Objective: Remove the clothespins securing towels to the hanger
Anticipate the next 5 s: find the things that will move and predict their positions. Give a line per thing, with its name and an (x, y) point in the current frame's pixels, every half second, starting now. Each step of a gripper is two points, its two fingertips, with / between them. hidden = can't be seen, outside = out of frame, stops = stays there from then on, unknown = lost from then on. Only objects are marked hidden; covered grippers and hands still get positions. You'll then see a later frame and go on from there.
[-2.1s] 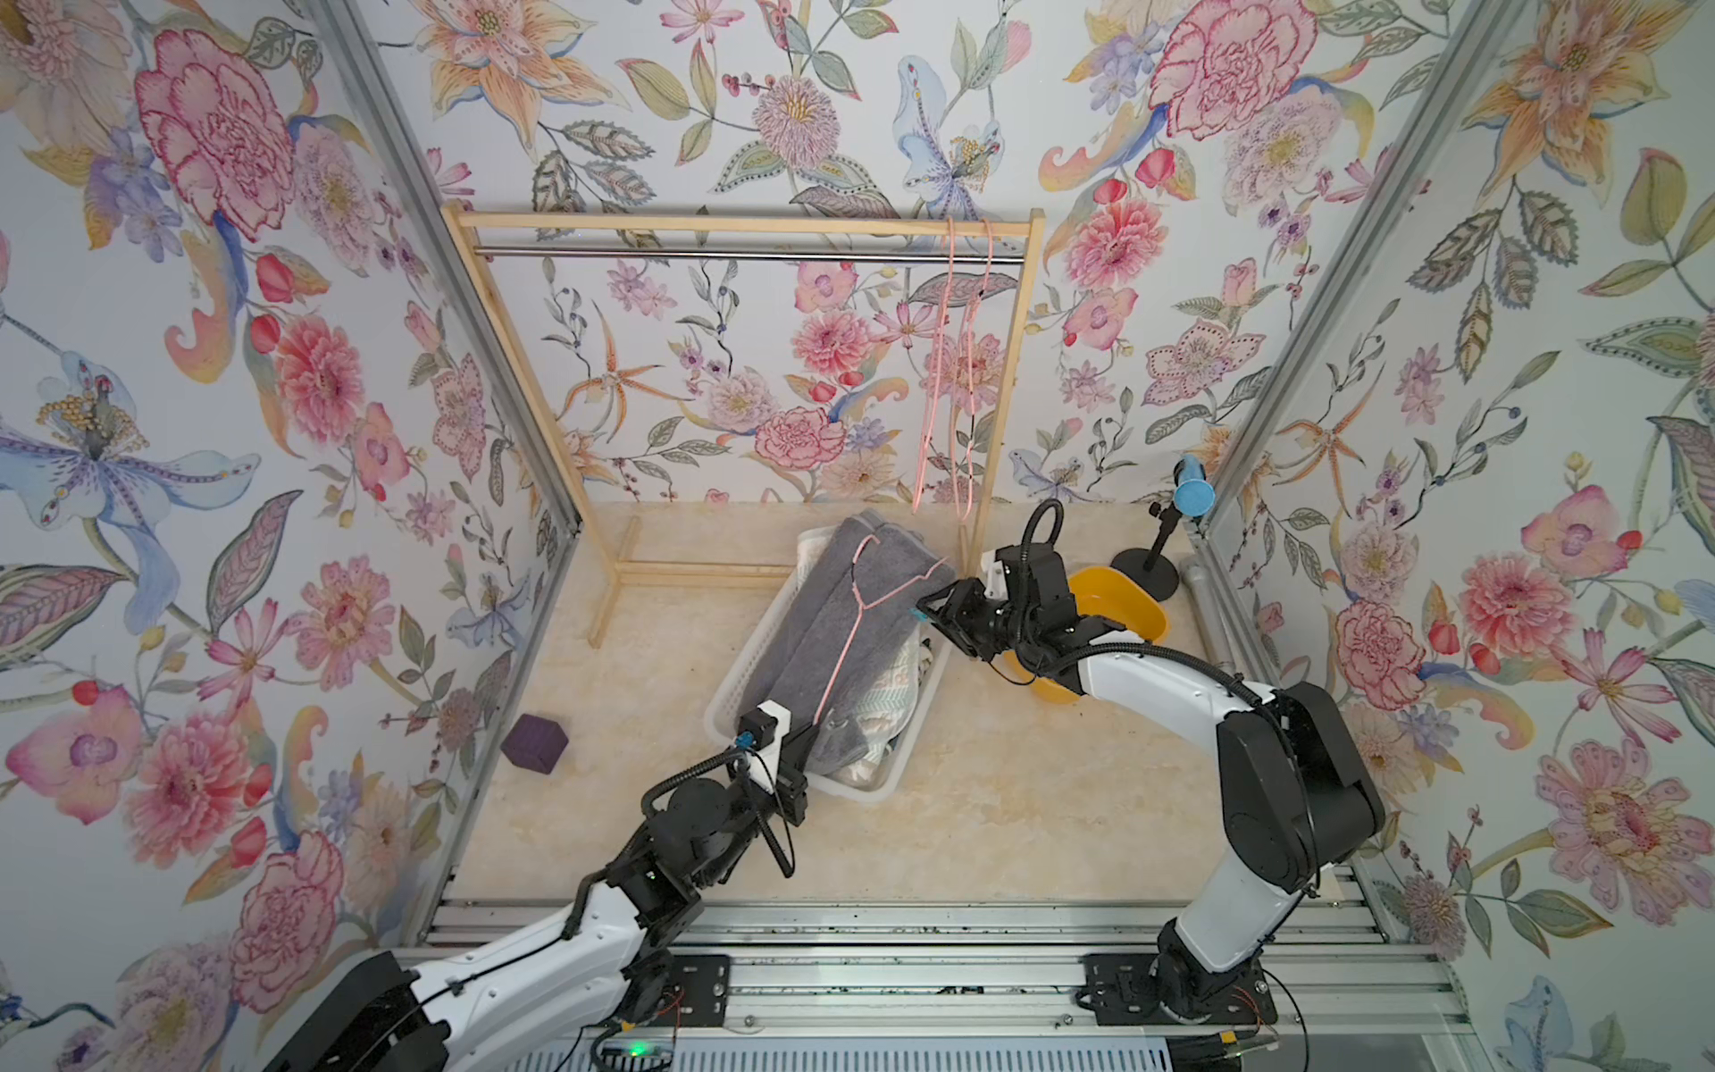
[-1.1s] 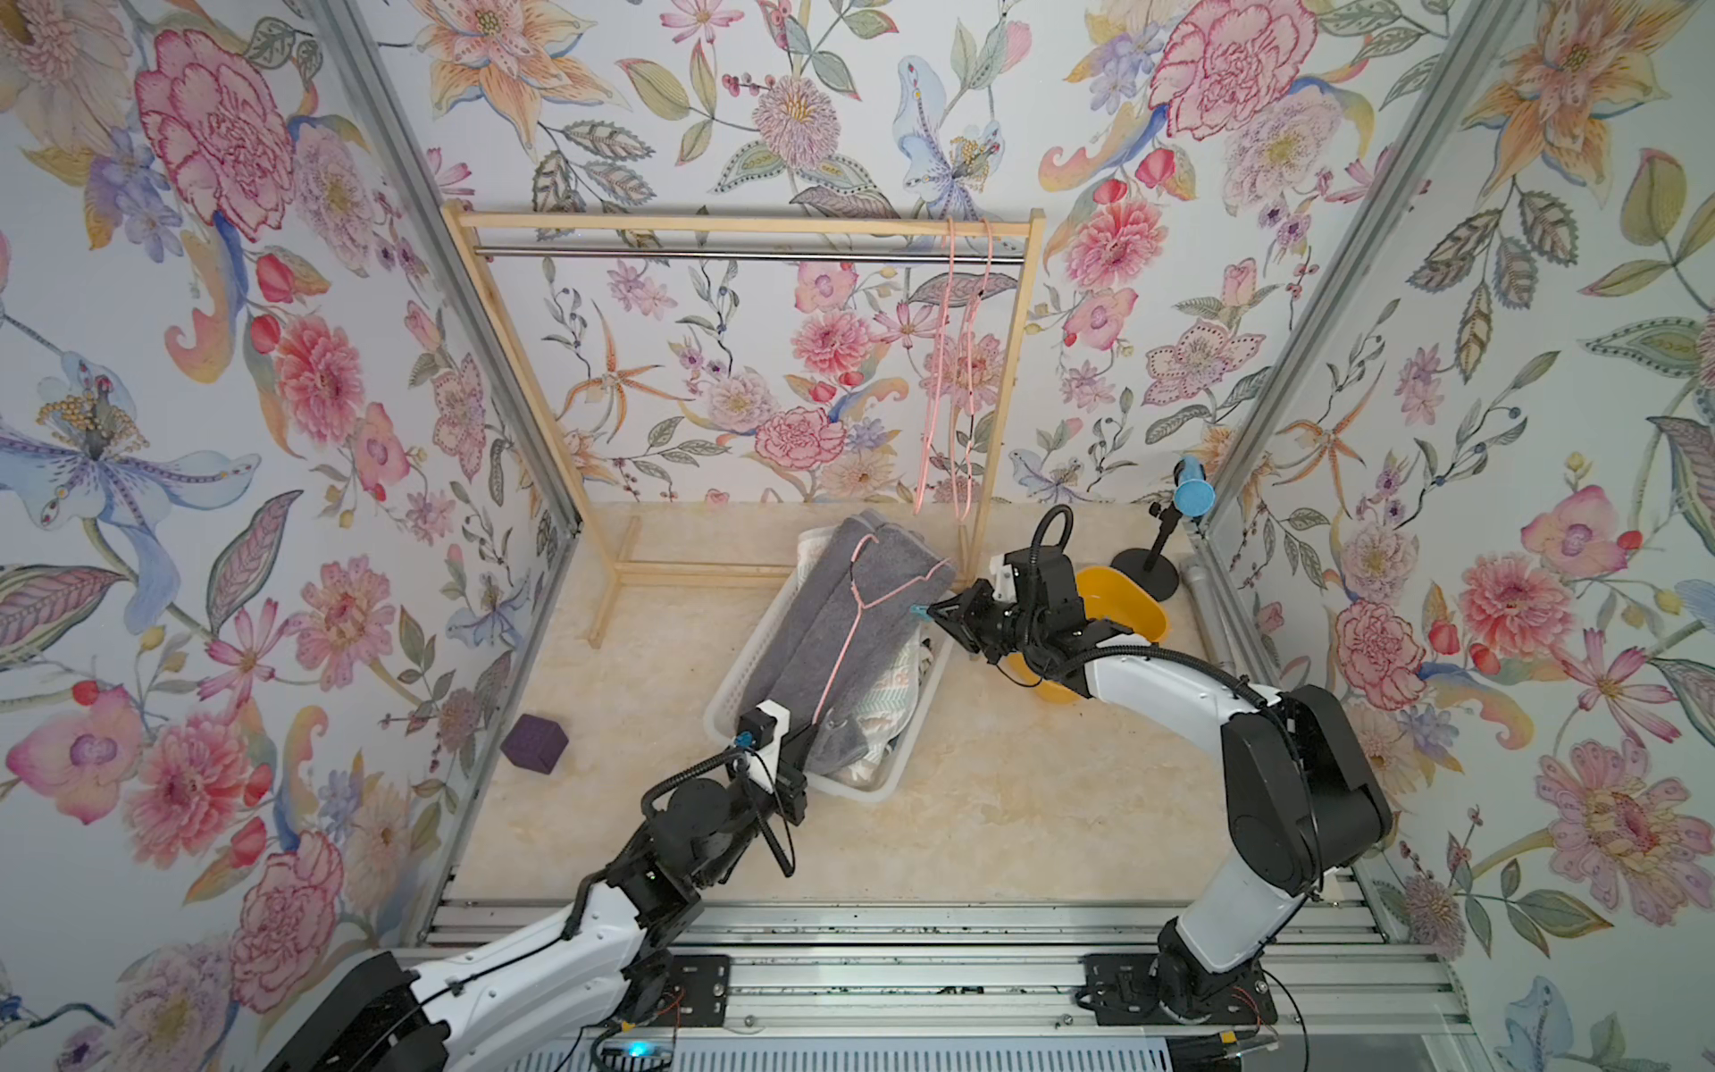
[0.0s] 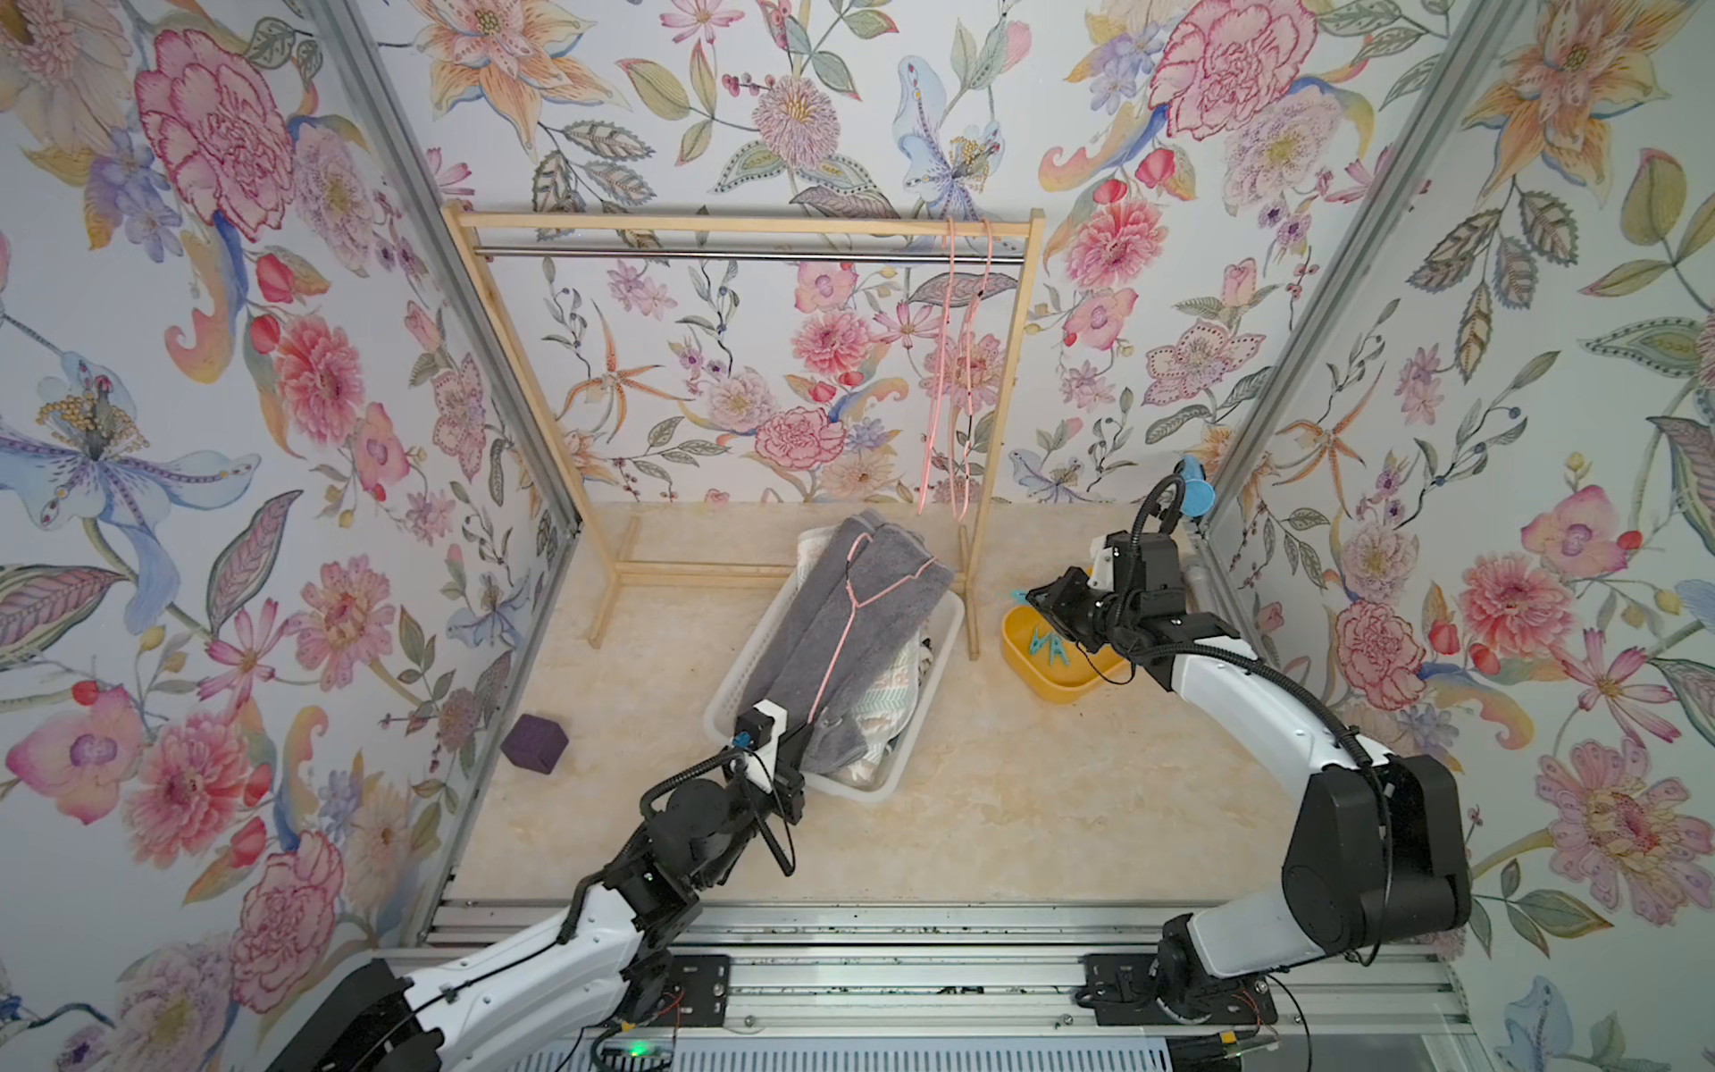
teal clothespin: (1021, 598) (1080, 608) (1076, 614) (1076, 620) (1089, 627) hidden hidden (1091, 630) stops
robot's right gripper: (1030, 596)/(1035, 601) (1085, 601)/(1092, 606) (1091, 601)/(1098, 605) (1082, 609)/(1100, 617) (1070, 580)/(1125, 608) (1002, 608)/(1037, 642) (888, 646)/(913, 670) (845, 690)/(868, 708) (829, 706)/(852, 723) (839, 725)/(861, 740) (856, 715)/(878, 730)

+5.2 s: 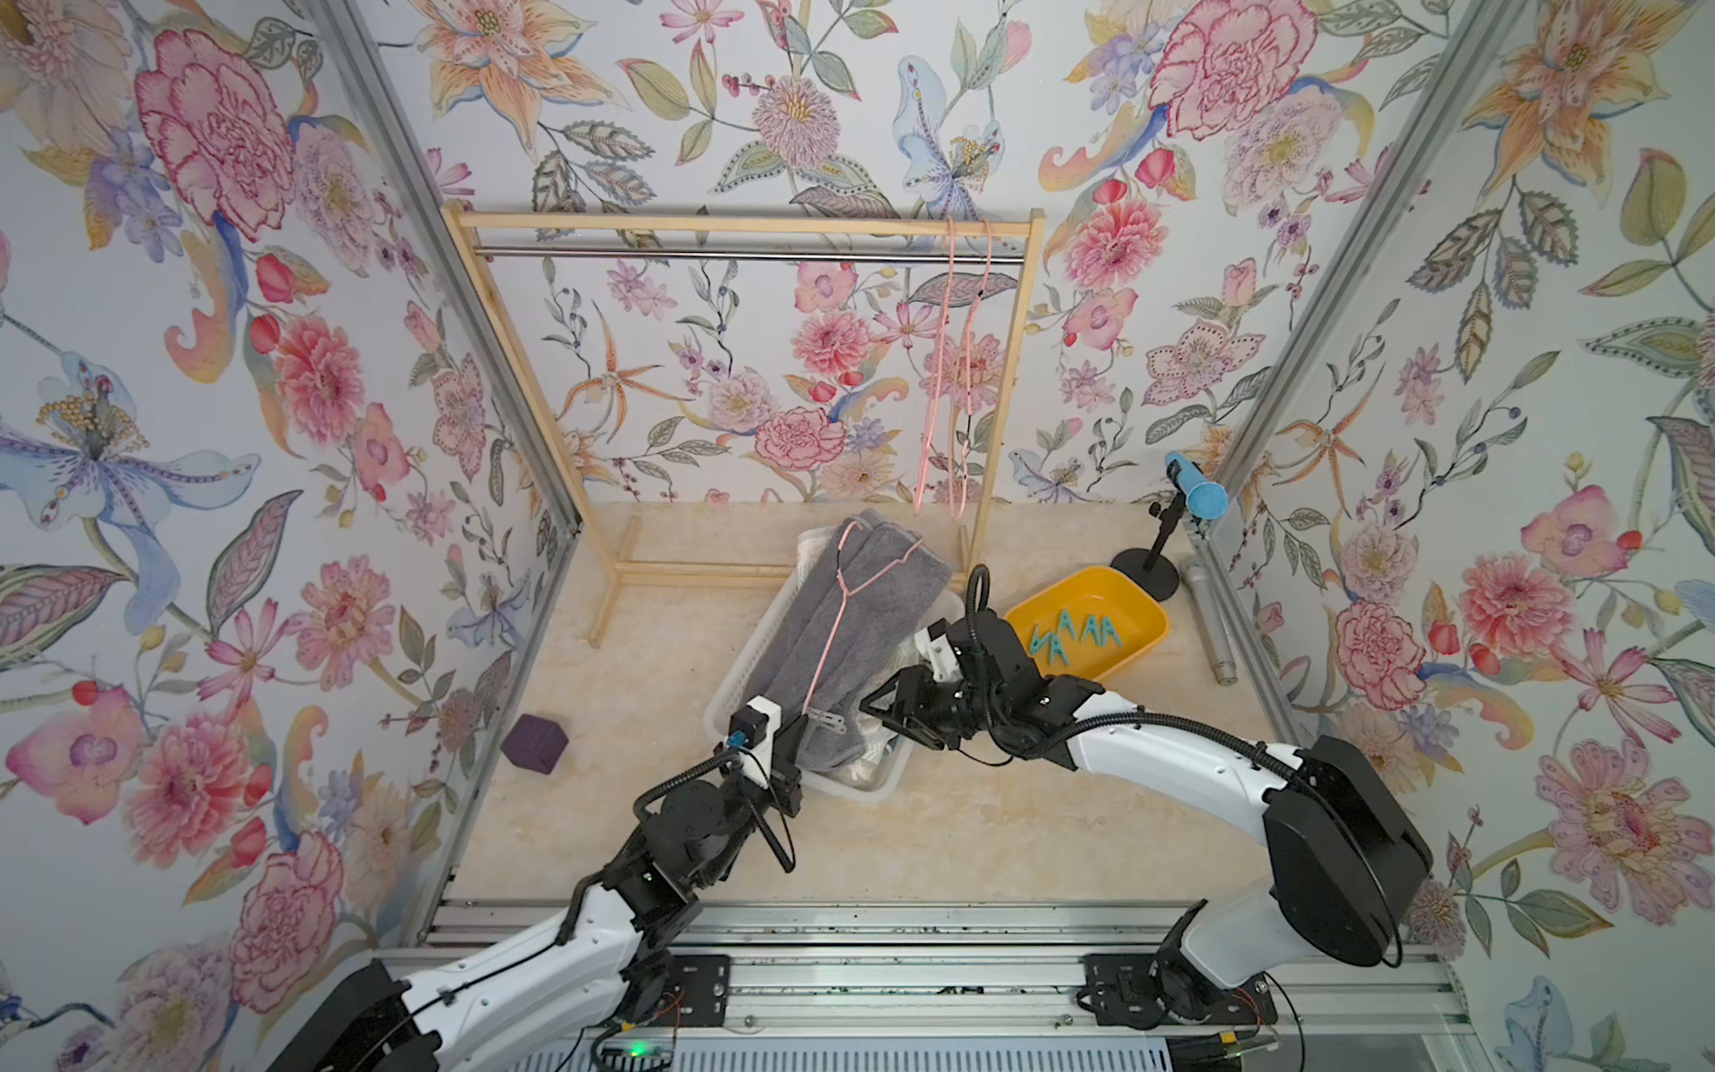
robot's right gripper: (861, 706)/(882, 721) (854, 700)/(873, 718) (842, 711)/(856, 732) (833, 720)/(846, 744) (828, 718)/(841, 742) (827, 712)/(837, 732) (824, 709)/(830, 723) (823, 709)/(827, 718) (824, 712)/(828, 719) (836, 708)/(840, 714) (854, 694)/(858, 700)

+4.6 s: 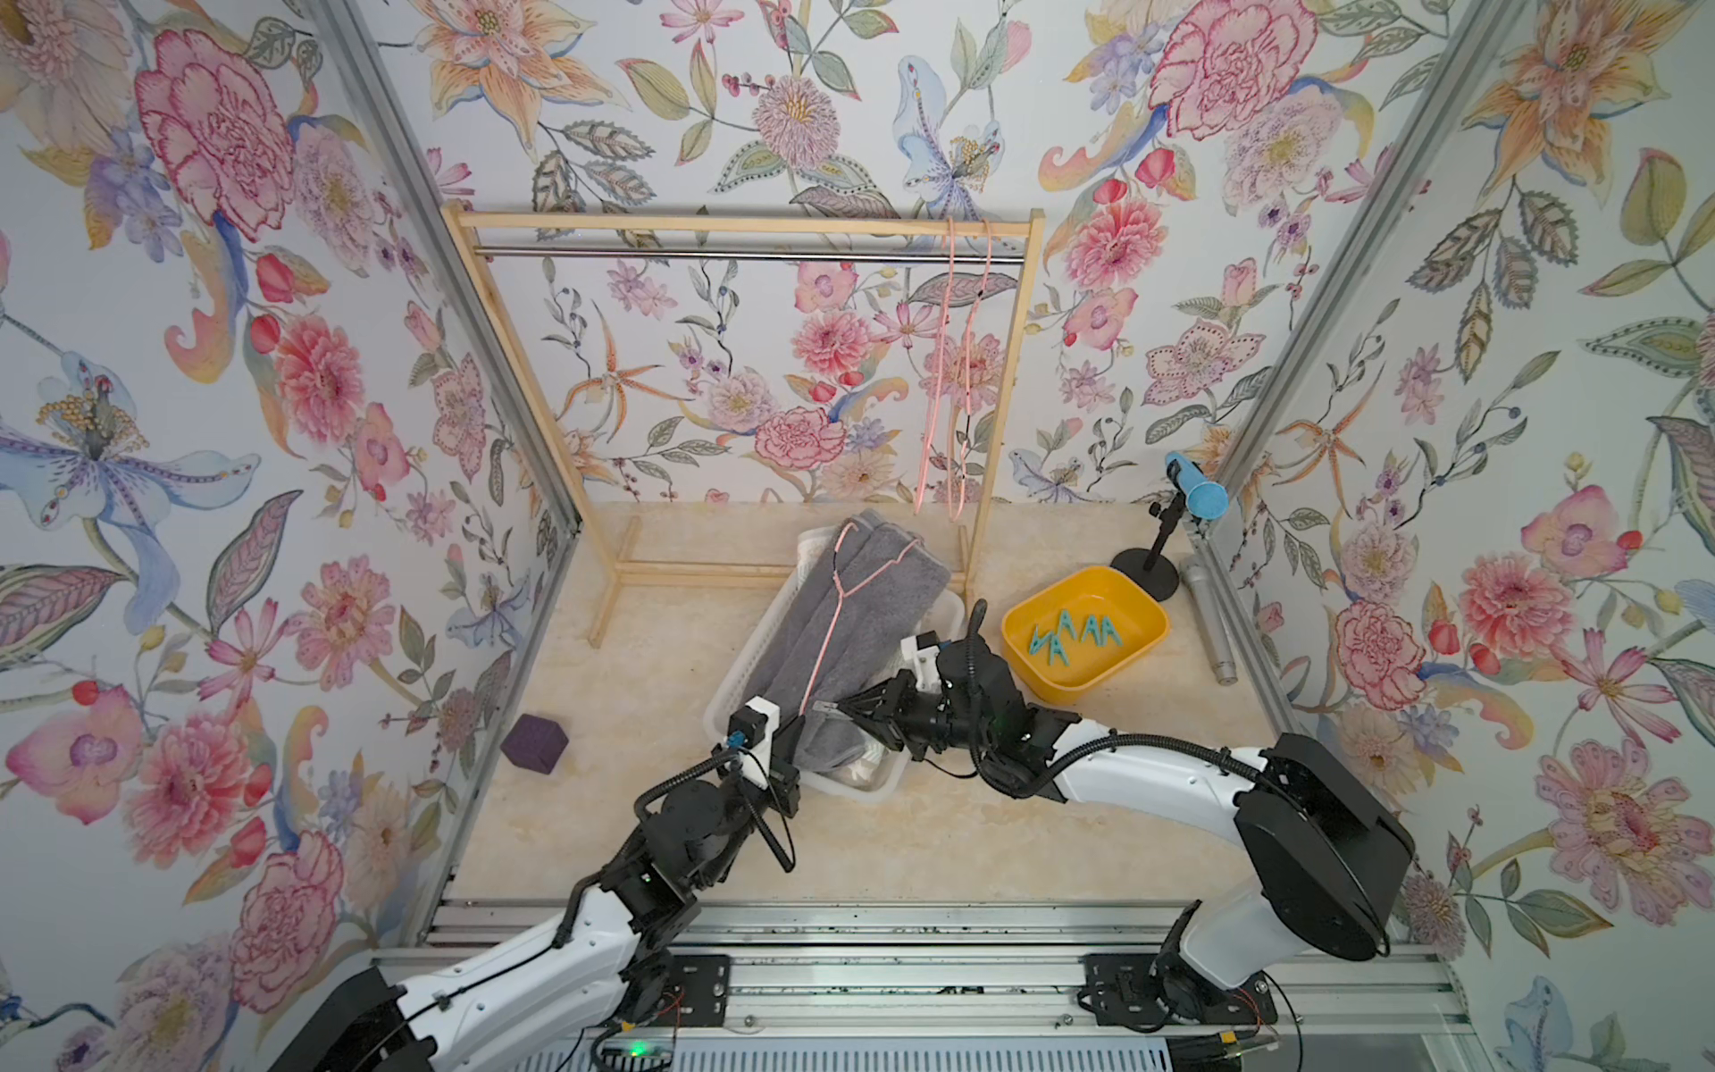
gray clothespin: (828, 708) (847, 694) (876, 678) (921, 649) (1010, 615) (1042, 611) (1059, 614) (1071, 617) (1066, 623) (1067, 631) (1075, 635)
robot's right gripper: (841, 704)/(845, 710) (858, 692)/(862, 698) (888, 677)/(892, 683) (929, 648)/(934, 654) (1020, 610)/(1025, 616) (1090, 605)/(1097, 609) (1102, 605)/(1110, 608) (1088, 596)/(1095, 599) (1084, 610)/(1092, 613) (1063, 613)/(1106, 628) (1034, 574)/(1092, 595)

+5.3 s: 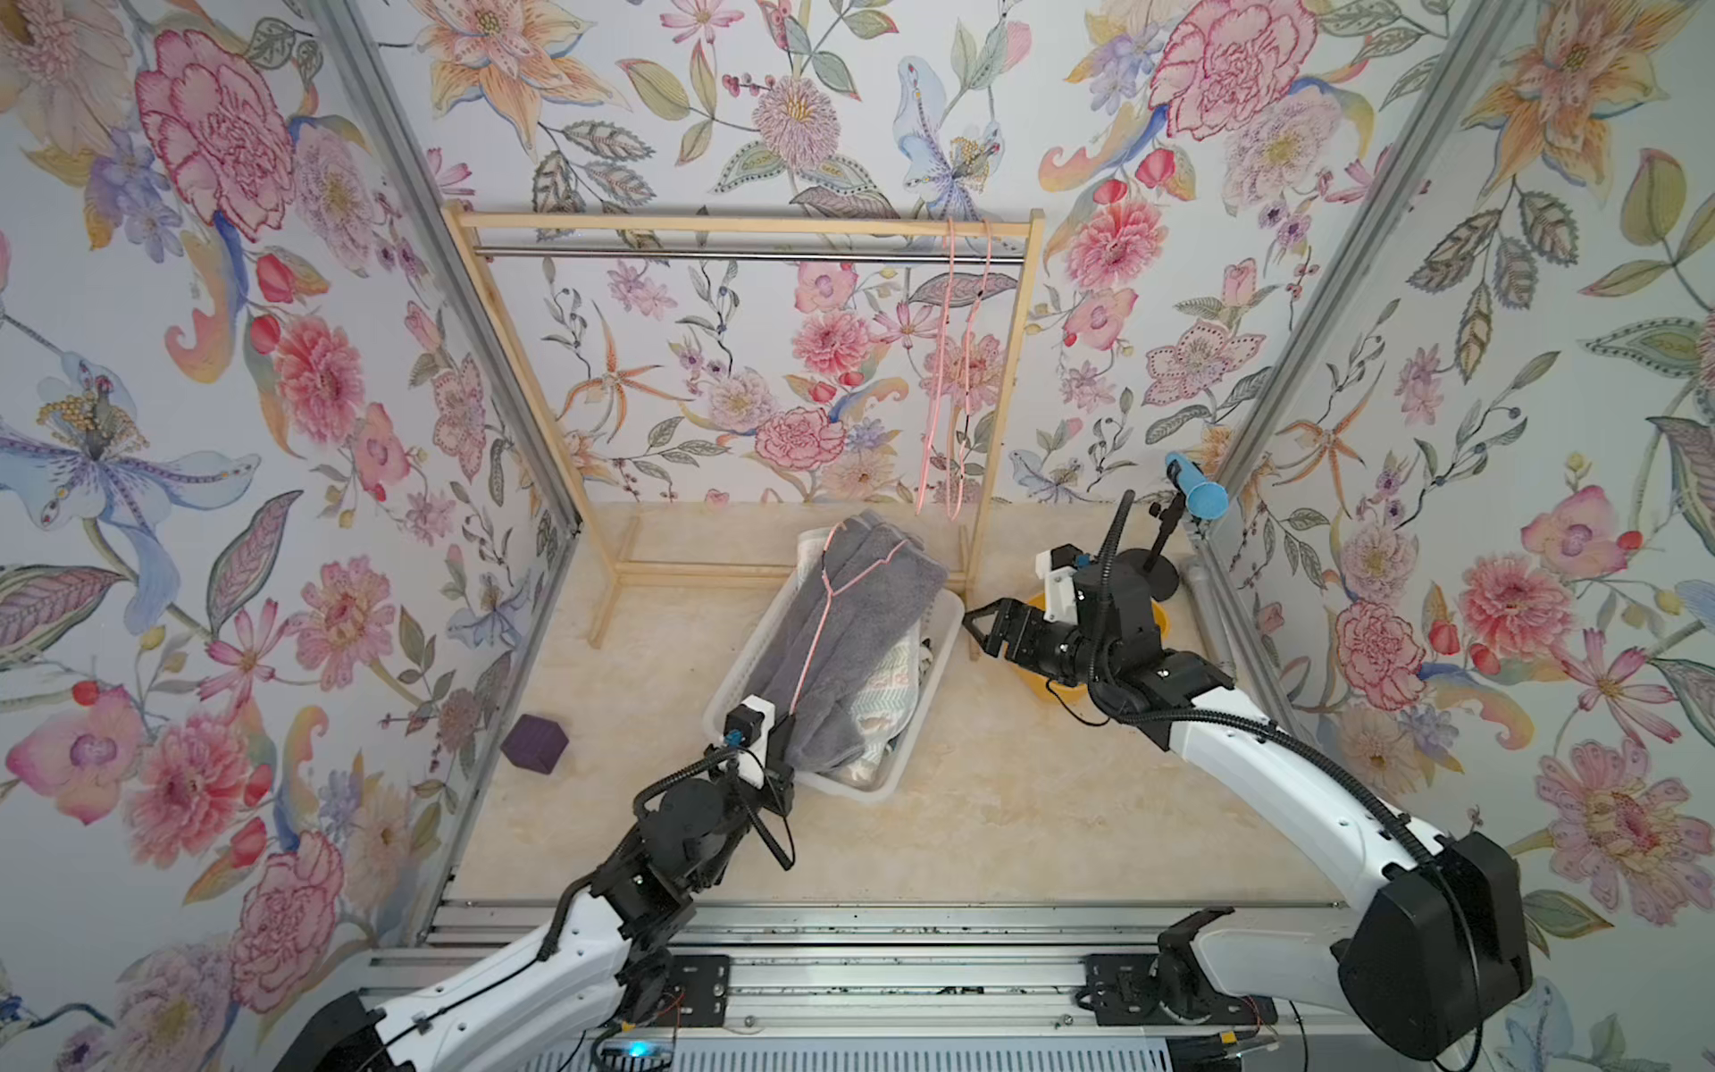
pink wire hanger: (831, 611) (831, 611) (829, 611) (828, 611) (828, 611) (828, 611) (828, 611) (828, 611) (824, 604) (807, 579) (800, 561)
robot's left gripper: (793, 719)/(794, 719) (793, 718)/(794, 719) (793, 718)/(794, 718) (790, 716)/(791, 717) (790, 716)/(791, 717) (791, 717)/(792, 718) (791, 718)/(792, 718) (791, 718)/(792, 718) (789, 714)/(790, 714) (779, 684)/(779, 684) (766, 670)/(767, 670)
robot's right gripper: (965, 618)/(1005, 635) (891, 654)/(914, 667) (852, 659)/(871, 669) (845, 666)/(856, 672) (850, 664)/(851, 664) (859, 644)/(887, 659) (866, 638)/(889, 655) (871, 645)/(876, 649) (879, 634)/(880, 635) (881, 616)/(883, 617) (892, 640)/(894, 640)

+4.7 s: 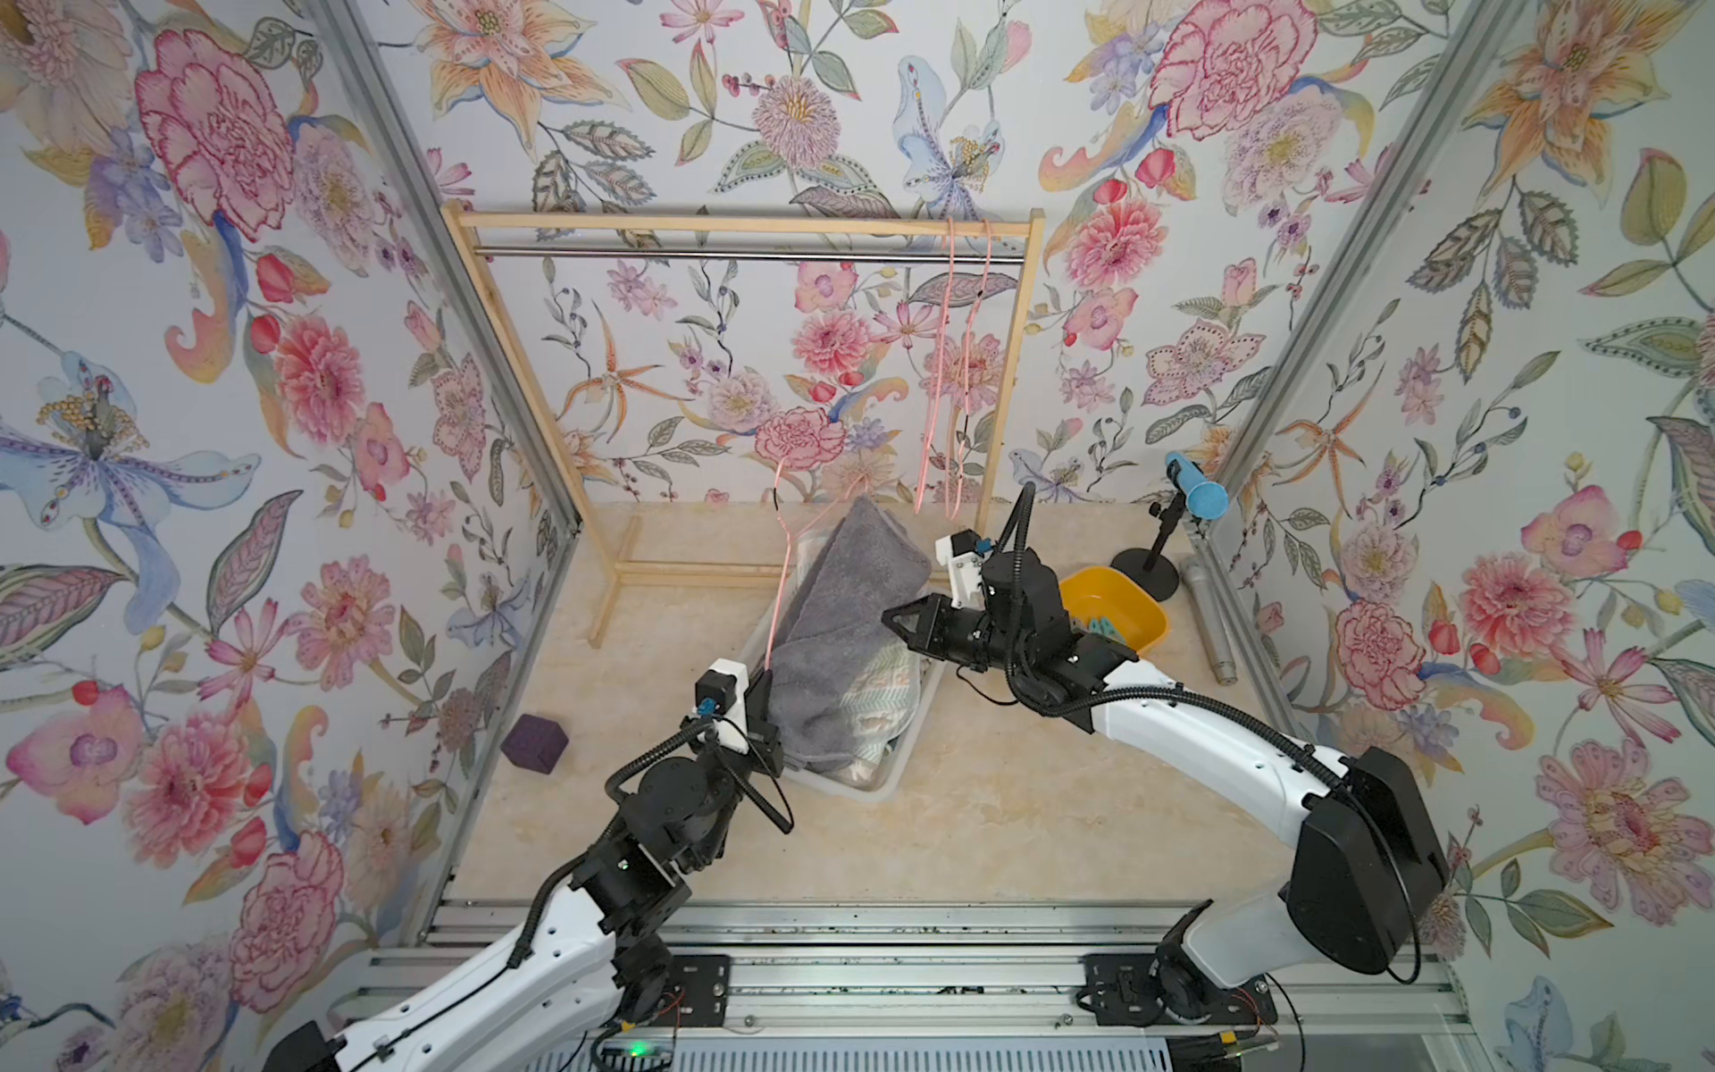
robot's right gripper: (885, 617)/(886, 617) (894, 652)/(896, 653) (891, 669)/(893, 669) (893, 674)/(895, 674) (886, 655)/(917, 658) (838, 691)/(865, 670) (798, 700)/(825, 665) (793, 685)/(798, 678) (826, 658)/(827, 657) (870, 687)/(871, 686) (875, 698)/(876, 697)

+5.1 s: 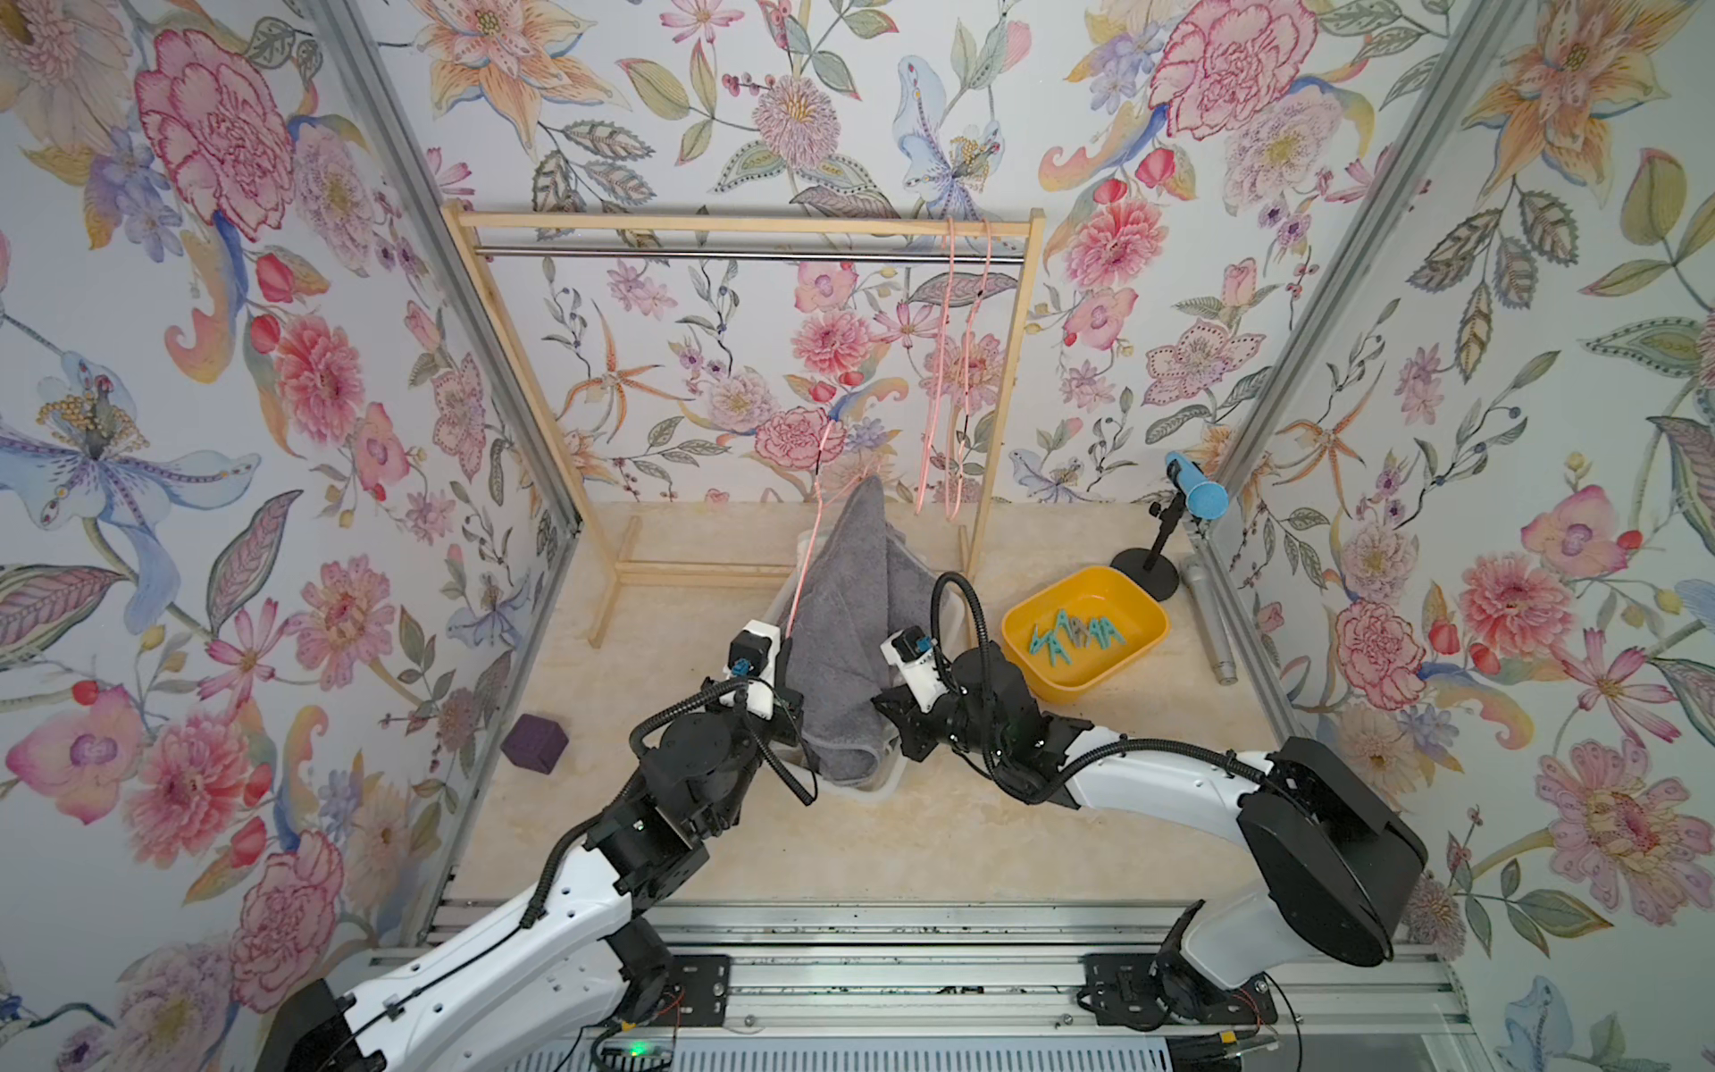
robot's right gripper: (873, 701)/(874, 700) (868, 700)/(870, 699) (867, 701)/(868, 700) (862, 706)/(891, 678) (859, 665)/(893, 631) (828, 625)/(859, 599) (823, 626)/(852, 602) (819, 630)/(847, 608) (798, 631)/(819, 618) (806, 627)/(811, 624) (825, 627)/(826, 626)

